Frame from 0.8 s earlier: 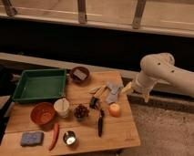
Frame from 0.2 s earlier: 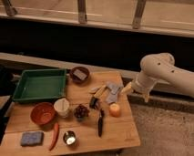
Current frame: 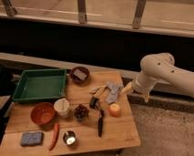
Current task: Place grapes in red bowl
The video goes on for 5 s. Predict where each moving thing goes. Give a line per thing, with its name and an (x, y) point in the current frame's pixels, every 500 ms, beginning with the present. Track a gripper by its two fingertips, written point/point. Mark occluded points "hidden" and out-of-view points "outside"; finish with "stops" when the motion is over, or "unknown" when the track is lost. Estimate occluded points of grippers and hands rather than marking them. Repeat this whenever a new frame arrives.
robot's right gripper: (125, 93)/(146, 100) (125, 93)/(146, 100) (125, 93)/(146, 100) (125, 93)/(147, 100) (112, 89)/(134, 93) (90, 91)/(111, 90) (86, 93)/(107, 91) (80, 102)/(100, 99) (74, 110)/(95, 106) (74, 114)/(92, 110) (81, 112)/(87, 110)

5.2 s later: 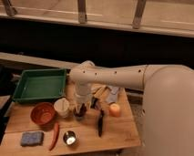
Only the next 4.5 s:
bunch of dark red grapes: (80, 110) (82, 100) (79, 88) (66, 83) (51, 88) (44, 92) (39, 98) (36, 104) (38, 108) (45, 117)
robot's right gripper: (84, 110)/(85, 110) (85, 103)/(86, 103) (86, 88)/(88, 87) (71, 80)/(72, 79) (52, 89)/(53, 88) (51, 90)/(52, 89) (41, 95)/(42, 94) (36, 107)/(45, 100) (32, 110)/(50, 98) (31, 109)/(50, 97)

